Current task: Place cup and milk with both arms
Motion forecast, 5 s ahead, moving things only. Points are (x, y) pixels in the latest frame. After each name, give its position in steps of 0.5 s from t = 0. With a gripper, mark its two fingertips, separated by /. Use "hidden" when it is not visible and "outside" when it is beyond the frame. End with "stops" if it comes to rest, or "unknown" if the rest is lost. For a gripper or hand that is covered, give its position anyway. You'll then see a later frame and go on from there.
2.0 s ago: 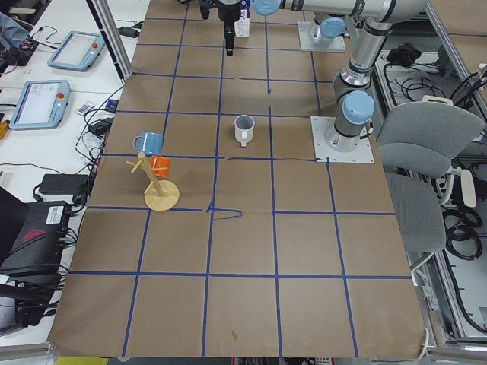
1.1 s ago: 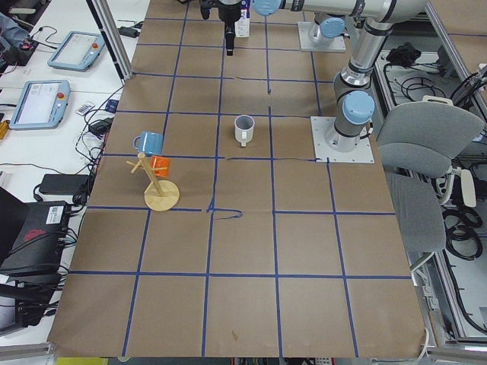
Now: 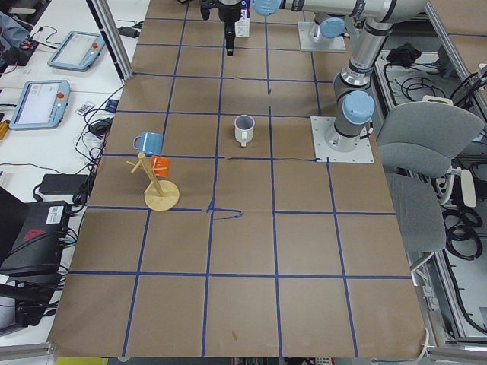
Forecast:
white mug: (244, 130) (244, 130) (244, 130) (244, 130) (244, 130) (244, 130) (244, 130) (242, 128) (239, 126) (232, 116) (222, 100)
robot's left gripper: (230, 57)/(230, 42) (231, 57)/(230, 42) (231, 59)/(231, 44) (239, 86)/(238, 70) (250, 114)/(248, 97) (250, 122)/(248, 106) (247, 124)/(246, 111) (247, 122)/(247, 121) (243, 120)/(243, 119) (232, 106)/(232, 106) (222, 92)/(221, 92)
robot's right gripper: outside outside outside outside (241, 2)/outside (243, 7)/outside (244, 9)/outside (244, 11)/(243, 2) (243, 10)/(242, 3) (242, 8)/(241, 4) (234, 3)/outside

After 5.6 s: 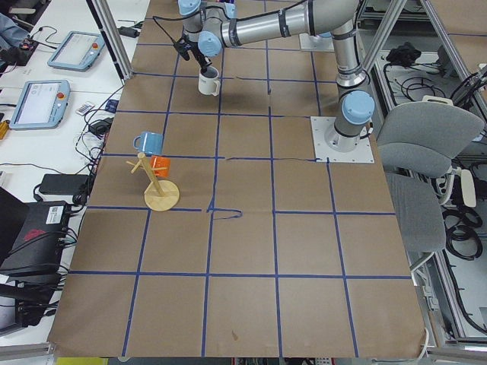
white mug: (209, 81) (214, 77) (218, 72) (221, 68) stops
blue and white milk carton: hidden hidden hidden hidden (215, 20) (215, 27) (215, 34) (216, 41) (218, 46) stops
robot's left gripper: (205, 74)/(205, 73) (206, 64)/(206, 63) (214, 60)/(213, 59) (217, 62)/(216, 62) (218, 60)/(211, 54) (214, 49)/(205, 38) (226, 47)/(220, 34) (225, 58)/(225, 42) (222, 61)/(223, 46) (228, 64)/(228, 48) (232, 65)/(232, 49)
robot's right gripper: (227, 5)/(227, 2) (227, 6)/(227, 3) (227, 6)/(227, 3) (227, 6)/(227, 2) (227, 6)/(227, 2) (223, 8)/(223, 4) (217, 23)/(218, 19) (219, 36)/(219, 31) (220, 41)/(220, 37) (220, 43)/(221, 39) (218, 42)/(220, 33)

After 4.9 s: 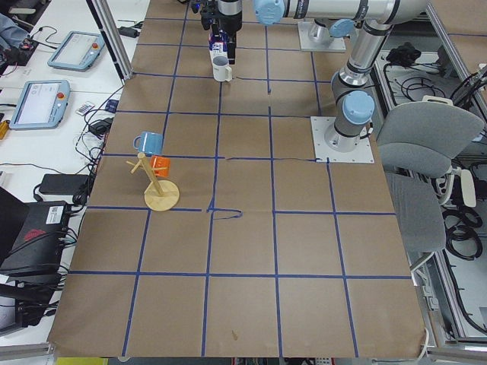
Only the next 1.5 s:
robot's right gripper: (219, 43)/(220, 36) (218, 26)/(220, 16) (222, 3)/outside outside

